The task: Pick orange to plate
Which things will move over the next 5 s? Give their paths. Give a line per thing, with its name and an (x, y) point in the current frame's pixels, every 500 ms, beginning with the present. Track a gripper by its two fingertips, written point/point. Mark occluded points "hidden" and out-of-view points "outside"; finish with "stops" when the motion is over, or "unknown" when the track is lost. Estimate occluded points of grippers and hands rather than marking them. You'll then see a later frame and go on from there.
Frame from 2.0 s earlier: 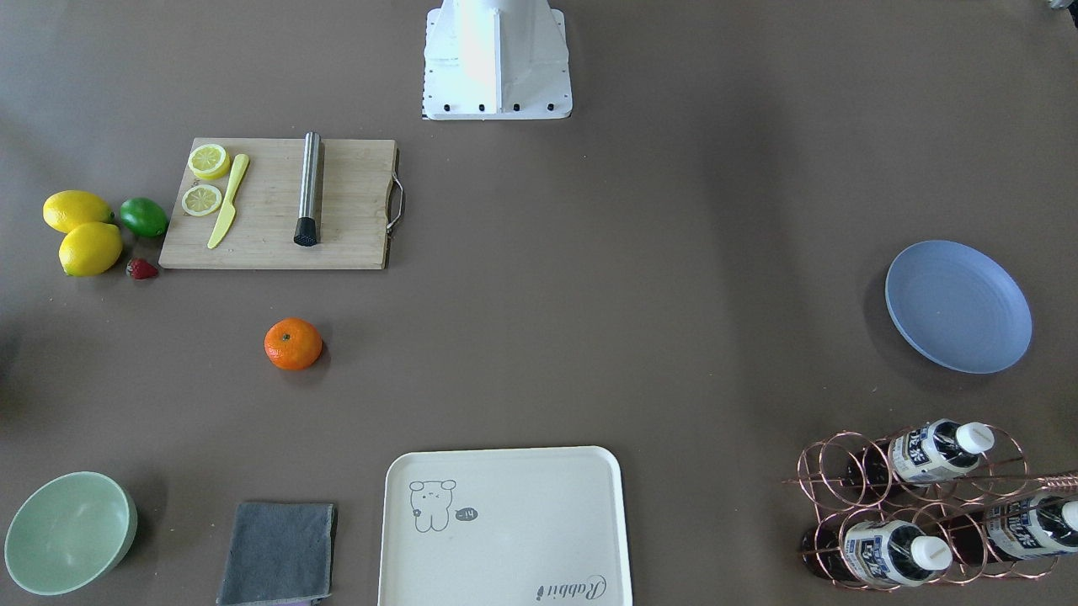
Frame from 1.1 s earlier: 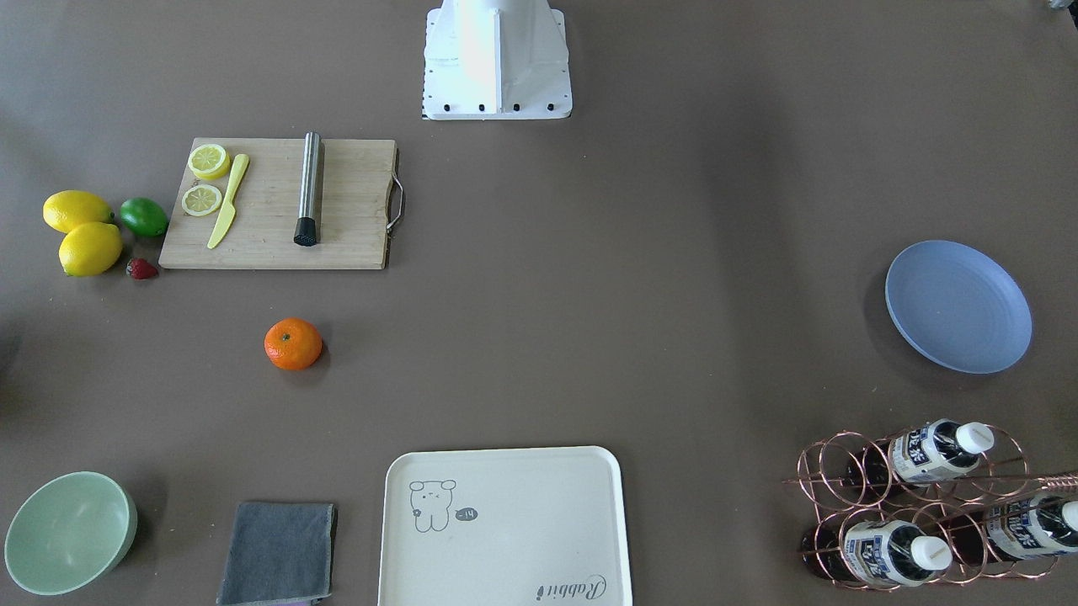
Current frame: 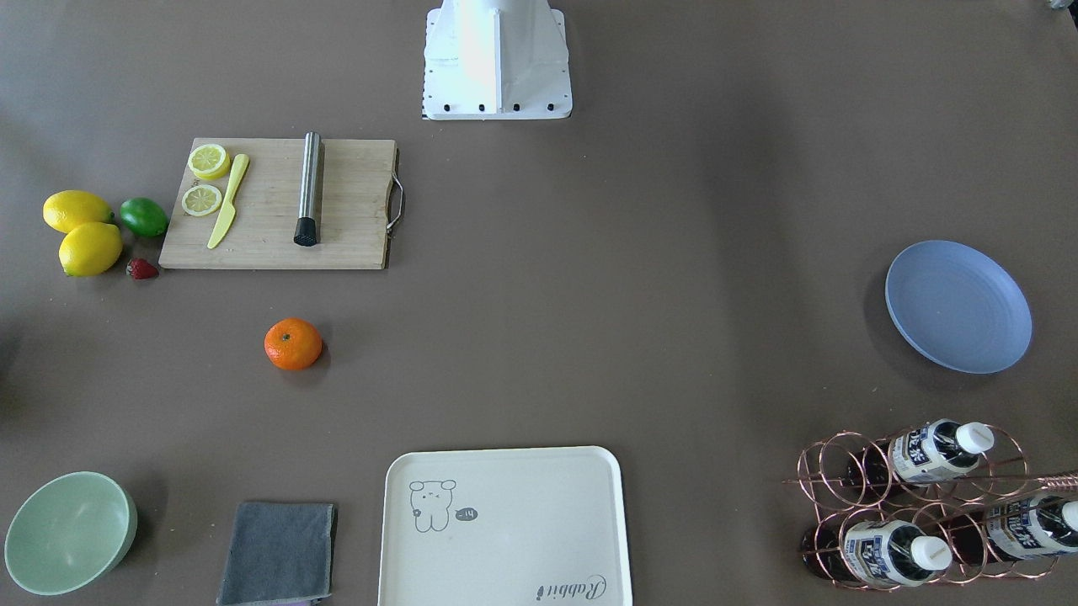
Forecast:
robot's left gripper: outside outside outside outside outside outside outside outside outside/(1069, 278) (1068, 309)/(1012, 290) (1047, 307)/(994, 289)

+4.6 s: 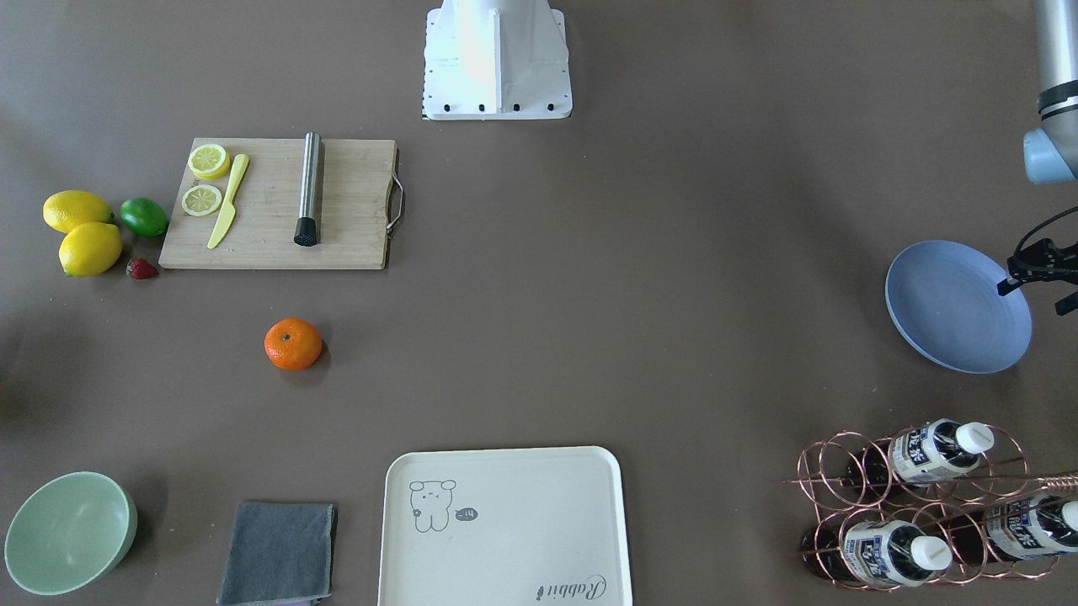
blue plate: (958, 306) (958, 306) (956, 306) (949, 303) (933, 291) (876, 278) (751, 263) (626, 249) (537, 244) (506, 252) (482, 259)
robot's left gripper: (1061, 309)/(1006, 290) (1044, 307)/(992, 289) (1038, 304)/(990, 289) (1013, 299)/(1003, 296) (1008, 302)/(1003, 300) (988, 289)/(985, 288) (900, 265)/(898, 264) (721, 239)/(719, 238) (587, 240)/(584, 240) (556, 245)/(553, 244) (569, 260)/(554, 258)
robot's right gripper: outside outside outside outside outside outside outside (30, 302)/outside (88, 312)/(16, 304) (126, 323)/(59, 313) (145, 321)/(80, 311)

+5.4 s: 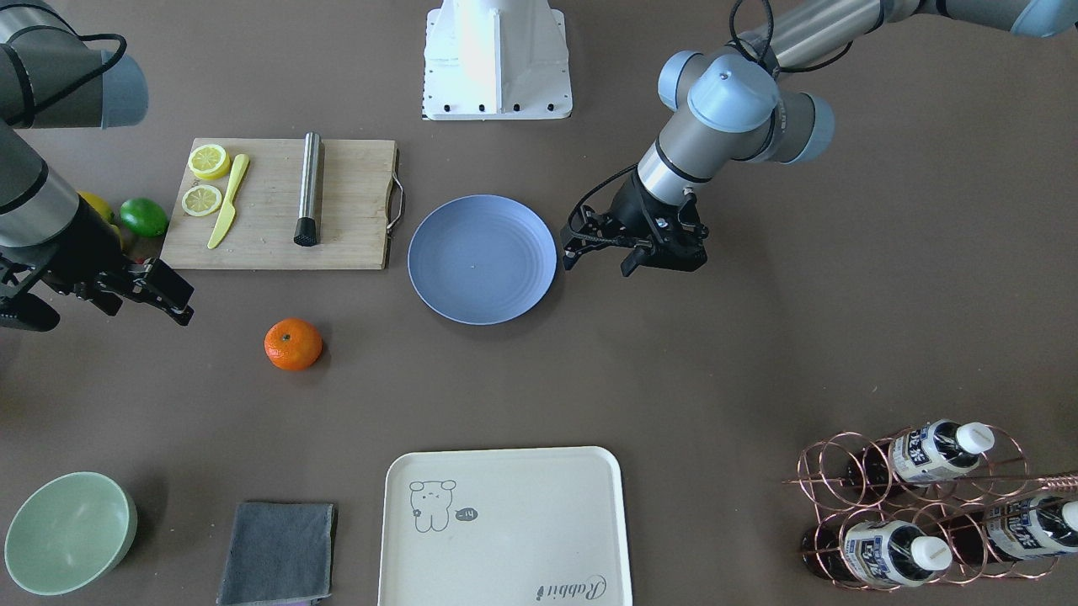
orange: (293, 343) (293, 343) (293, 343) (293, 343) (298, 345) (351, 311) (408, 274) (459, 249) (474, 251) (482, 254) (483, 253)
robot's left gripper: (622, 271)/(568, 265) (673, 289)/(617, 277) (705, 301)/(648, 287) (712, 304)/(654, 290) (713, 304)/(655, 291) (736, 312)/(675, 290) (816, 319)/(751, 295) (860, 318)/(795, 299) (872, 321)/(807, 303) stops
robot's right gripper: (185, 318)/(119, 309) (272, 318)/(206, 313) (307, 339)/(244, 336) (319, 344)/(258, 341) (324, 346)/(267, 342) (353, 339)/(305, 336) (434, 279)/(385, 275) (487, 251)/(440, 249) (508, 255)/(462, 252) (507, 258)/(460, 255) (507, 263)/(447, 259)

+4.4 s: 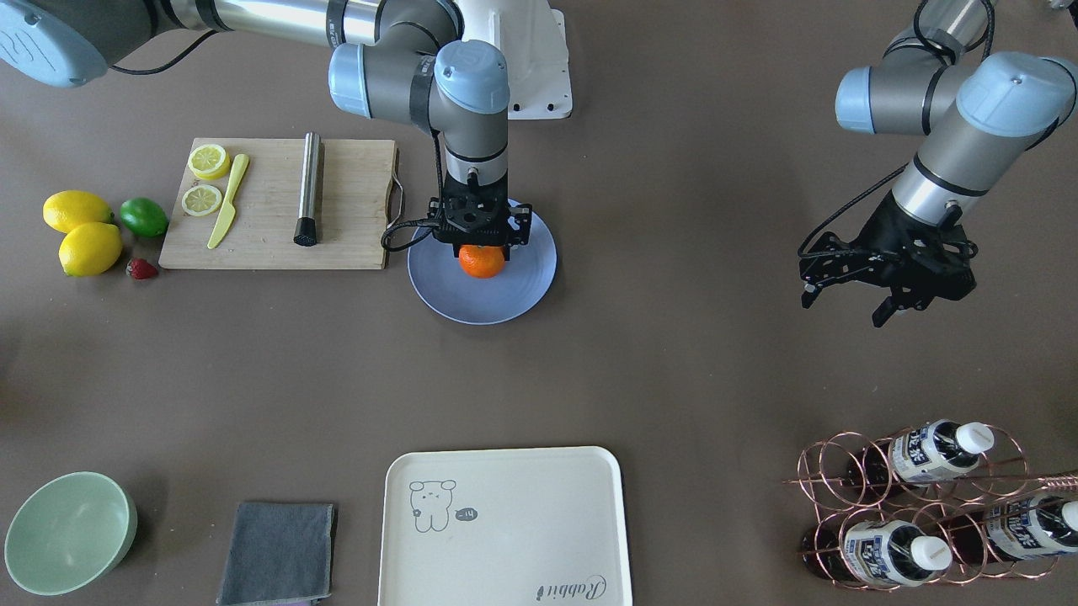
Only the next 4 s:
robot's left gripper: (873, 323)/(808, 305) (873, 324)/(808, 306) (927, 309)/(860, 291) (1062, 285)/(986, 268) outside/(1074, 248) outside outside stops
robot's right gripper: (505, 258)/(460, 255) (513, 259)/(455, 255) (449, 275)/(383, 270) (221, 289)/(144, 295) outside outside outside outside outside

